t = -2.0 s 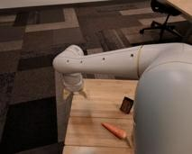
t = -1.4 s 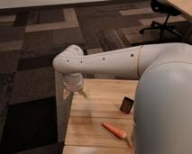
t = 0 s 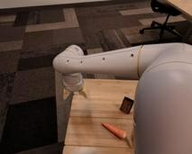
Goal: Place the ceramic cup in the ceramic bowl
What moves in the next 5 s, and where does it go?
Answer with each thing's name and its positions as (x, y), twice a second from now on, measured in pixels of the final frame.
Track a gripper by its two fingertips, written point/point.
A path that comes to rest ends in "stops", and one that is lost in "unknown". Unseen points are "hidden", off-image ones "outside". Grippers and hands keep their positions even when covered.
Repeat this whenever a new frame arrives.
robot's right gripper: (67, 101)/(86, 99) (67, 101)/(86, 99) (67, 101)/(86, 99) (67, 101)/(86, 99) (67, 101)/(86, 99) (67, 101)/(86, 99) (75, 97)/(93, 97) (100, 87)/(119, 90) (100, 87)/(119, 89) (114, 85)/(133, 88) (125, 84)/(144, 87)

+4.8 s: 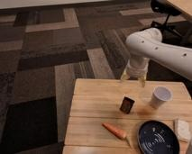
robot's right gripper: (126, 84)/(145, 87) (125, 84)/(144, 87) (133, 83)/(153, 86) (142, 85)/(161, 89) (146, 91)/(164, 91) (147, 98)/(162, 92) (146, 100)/(157, 91) (146, 100)/(157, 91) (150, 103)/(159, 92) (151, 107)/(156, 94) (154, 108)/(155, 97)

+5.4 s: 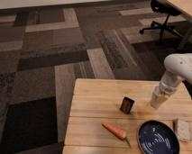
white cup: (160, 97) (155, 93) (158, 91) (157, 95) (156, 100) (154, 106) (157, 119) (159, 127) (160, 130) (160, 133) (160, 133)
robot's right gripper: (156, 102)/(156, 101) (152, 97)/(152, 96) (155, 95)/(155, 93) (155, 95)/(155, 94) (149, 101)/(149, 100) (153, 115)/(153, 113) (157, 128)/(157, 126) (159, 136)/(159, 134) (161, 139)/(161, 137) stops

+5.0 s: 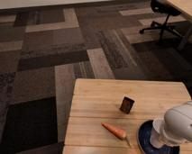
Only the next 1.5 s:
robot's right gripper: (160, 140)/(160, 138) (157, 140)/(157, 137) (157, 152)/(156, 124) (155, 148)/(155, 120)

